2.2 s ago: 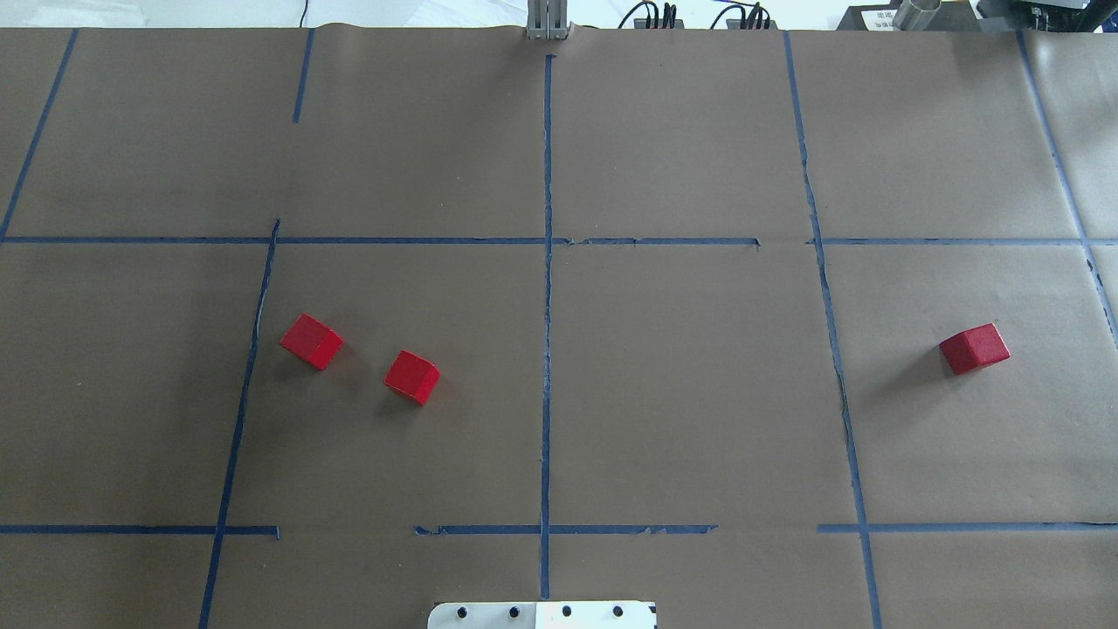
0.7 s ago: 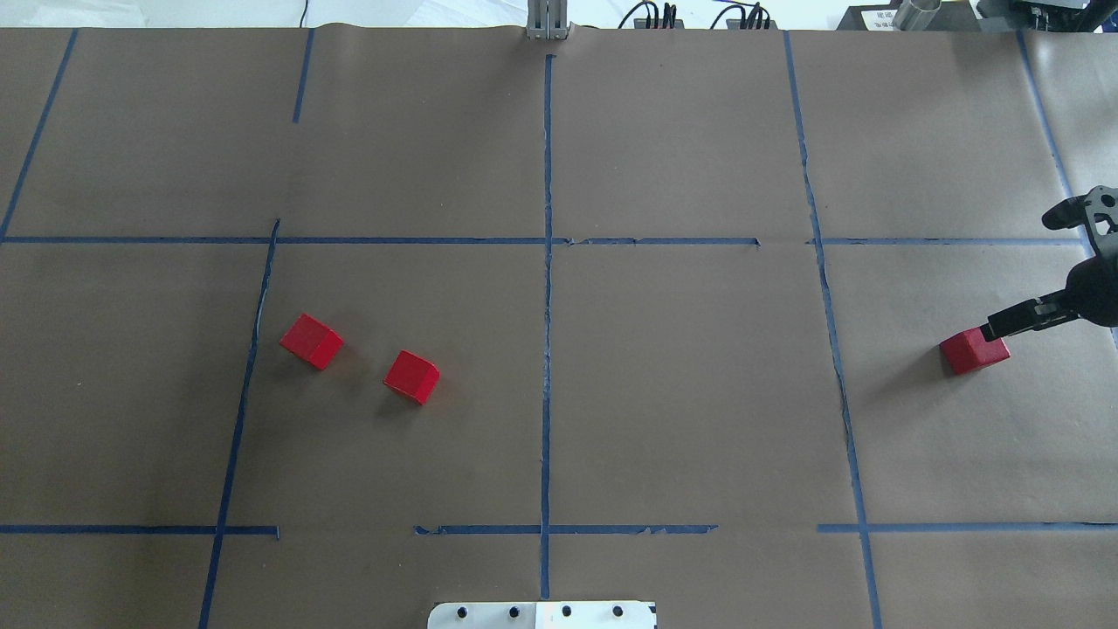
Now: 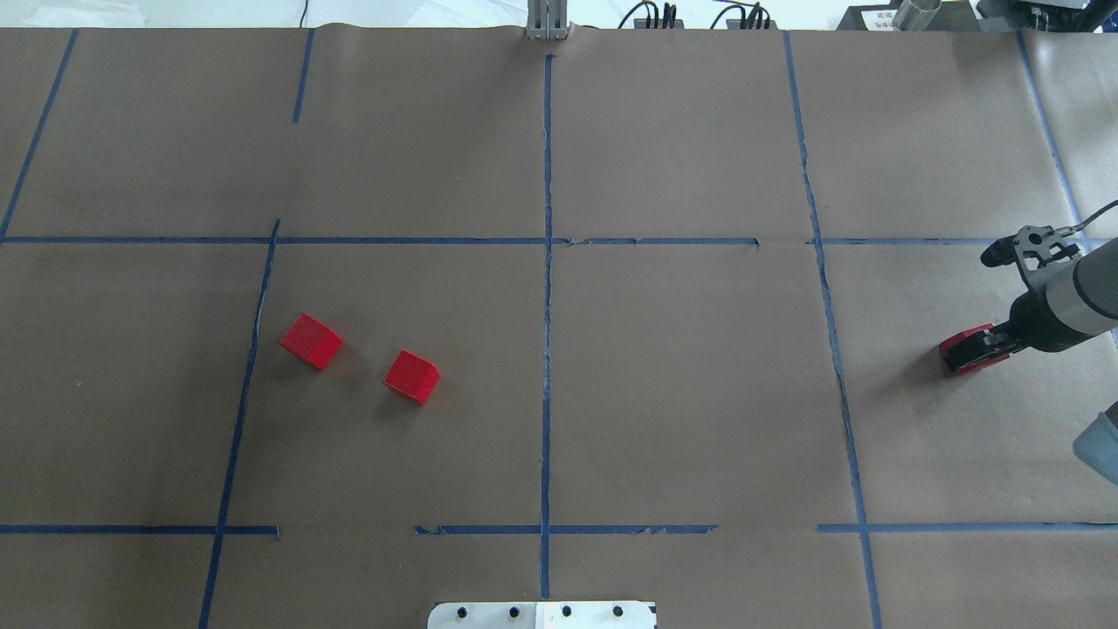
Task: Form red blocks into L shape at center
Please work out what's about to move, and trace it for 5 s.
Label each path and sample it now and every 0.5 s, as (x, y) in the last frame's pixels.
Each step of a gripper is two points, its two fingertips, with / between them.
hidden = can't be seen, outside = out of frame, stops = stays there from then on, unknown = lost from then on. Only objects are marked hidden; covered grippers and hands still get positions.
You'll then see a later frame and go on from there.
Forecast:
red cube: (975, 348) (973, 348) (901, 329) (792, 301) (671, 311) (543, 341) (541, 348) (539, 356) stops
robot's right gripper: (948, 365)/(1004, 348) (944, 371)/(981, 359) (920, 353)/(953, 342) (786, 307)/(824, 301) (608, 320)/(647, 319) (526, 353)/(564, 354) (517, 370)/(556, 371) (516, 374)/(560, 374) (500, 329)/(568, 332) (578, 223)/(648, 227) (794, 151)/(859, 143)

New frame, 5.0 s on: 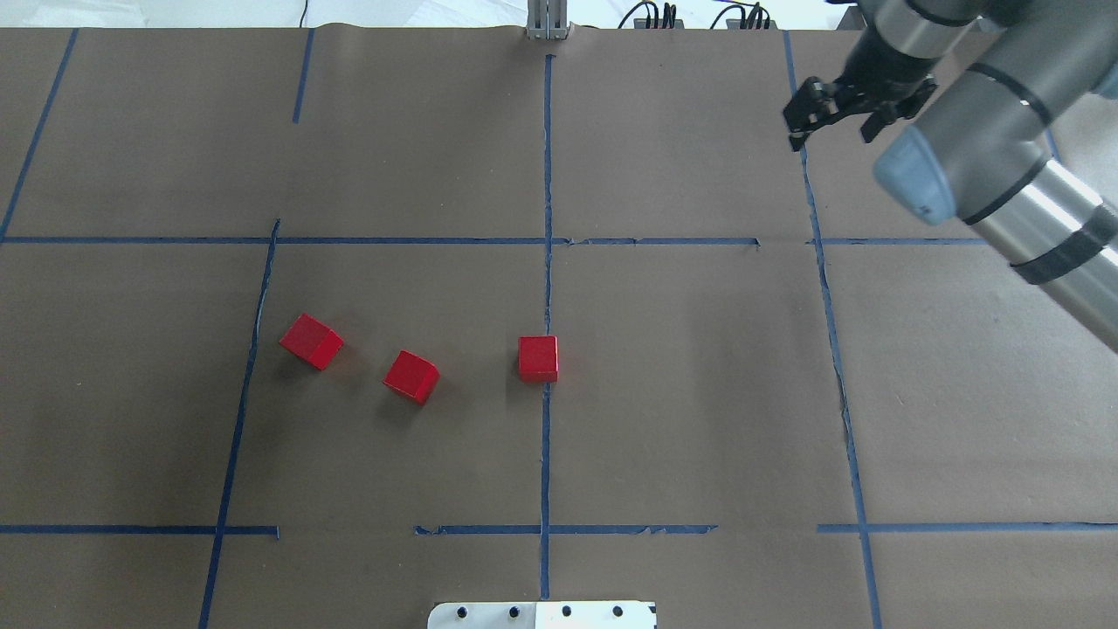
red cube: (412, 377) (412, 377) (412, 377) (412, 377) (412, 377) (412, 377) (412, 377) (412, 377) (442, 348) (471, 319) (502, 313)
robot's left gripper: outside outside outside (86, 201)/(146, 225) (291, 282)/(356, 301) (368, 333)/(433, 350) (384, 352)/(445, 370) (390, 365)/(446, 382) (407, 354)/(445, 363) (448, 313)/(486, 315) (497, 298)/(535, 295)
robot's right gripper: (794, 151)/(859, 143) (1050, 184)/(1110, 161) outside outside stops

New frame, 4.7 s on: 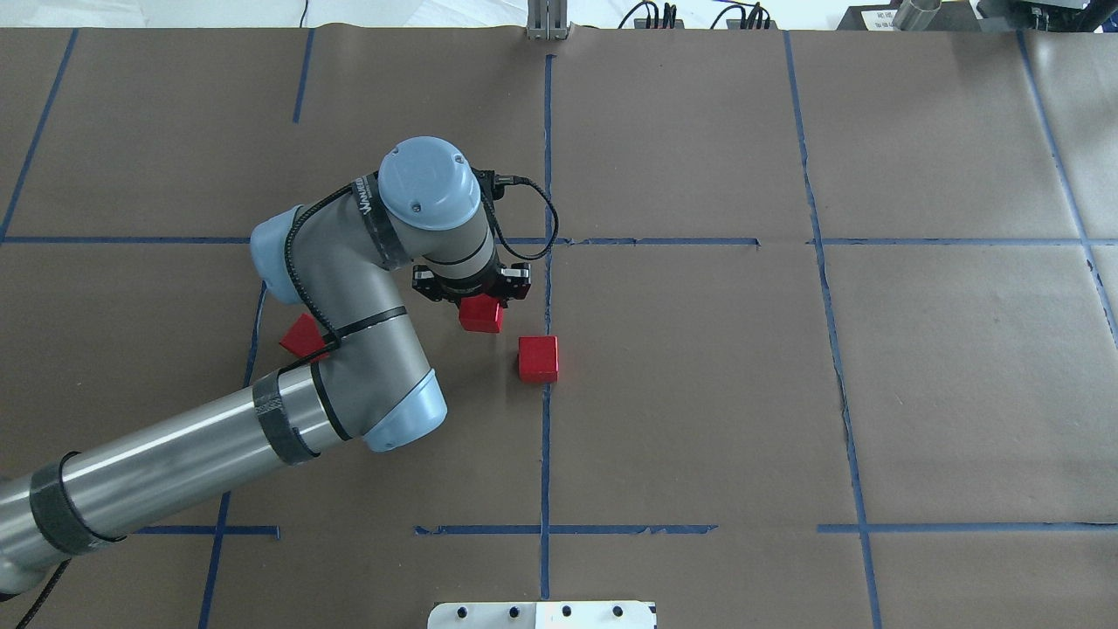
red cube: (480, 309) (513, 316) (536, 322) stops
robot's left gripper: (467, 305)/(505, 304) (508, 302)/(546, 298) (521, 320)/(558, 315) (522, 326)/(560, 321) (522, 326)/(559, 321) (523, 328)/(560, 323) (523, 329)/(561, 324) (522, 329)/(563, 323) (516, 328)/(569, 320) (486, 294)/(551, 288) (350, 268)/(417, 277)

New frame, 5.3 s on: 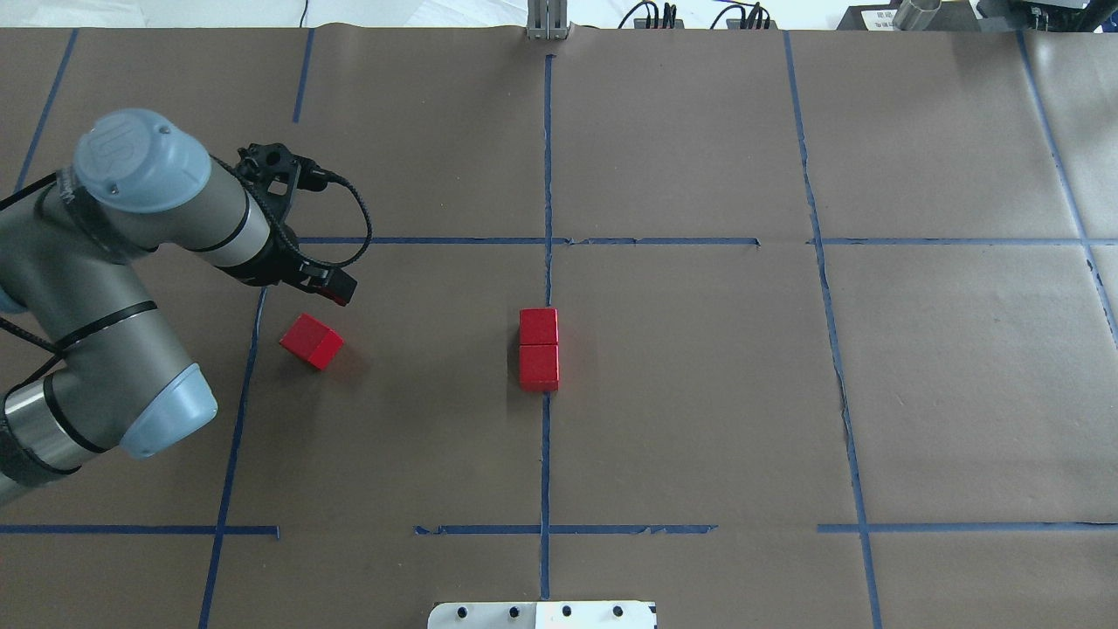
red cube: (311, 341) (311, 341) (311, 341) (318, 338) (326, 336) (359, 318) (395, 306) (420, 295) (440, 299) (468, 309) (486, 317)
robot's left gripper: (288, 281)/(349, 299) (279, 301)/(335, 323) (292, 318)/(348, 341) (306, 328)/(360, 350) (323, 331)/(357, 344) (354, 306)/(394, 308) (377, 312)/(412, 289) (407, 313)/(421, 275) (426, 326)/(419, 288) (466, 341)/(452, 306) (490, 340)/(475, 306)

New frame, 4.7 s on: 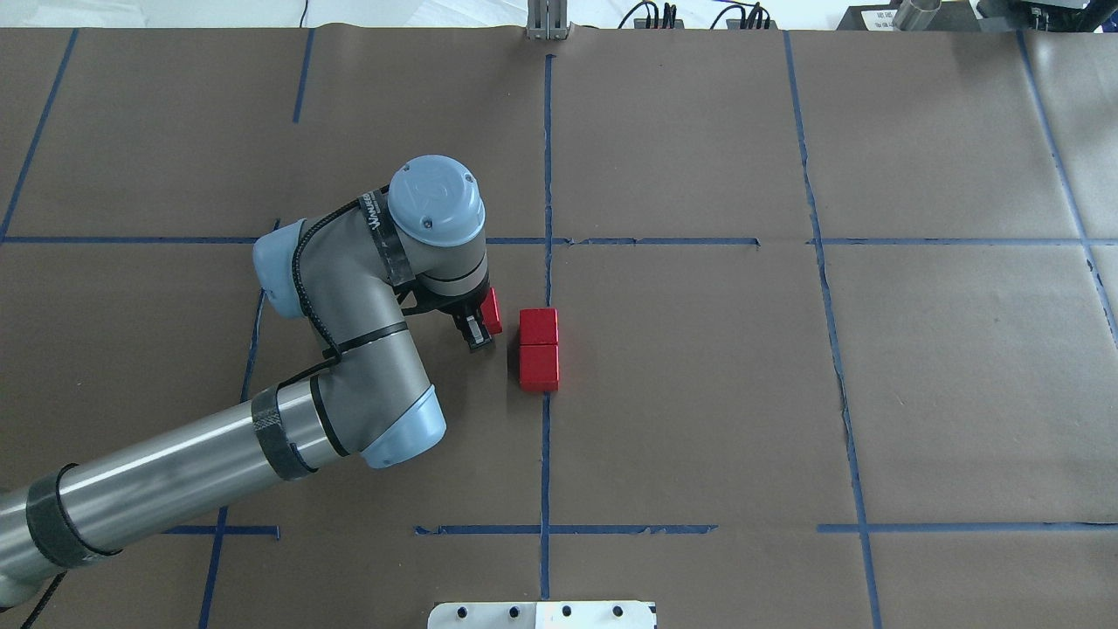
red cube: (479, 313) (489, 319) (497, 324) (498, 328) stops
robot's left gripper: (475, 340)/(461, 306) (493, 344)/(479, 310) (493, 349)/(479, 314) (495, 352)/(481, 317) (497, 357)/(484, 322) (497, 358)/(485, 323) (498, 360)/(486, 325) (501, 367)/(486, 316) (484, 361)/(473, 297) (397, 347)/(417, 277) (278, 309)/(332, 253)

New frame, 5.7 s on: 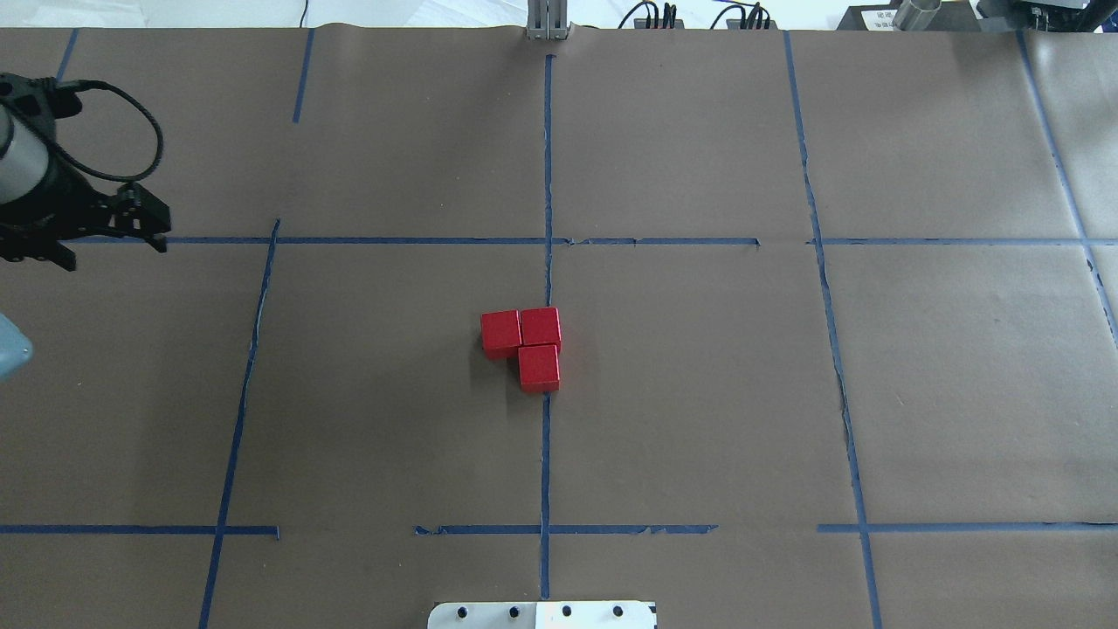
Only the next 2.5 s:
robot's left gripper: (78, 265)/(161, 248) outside outside outside outside outside

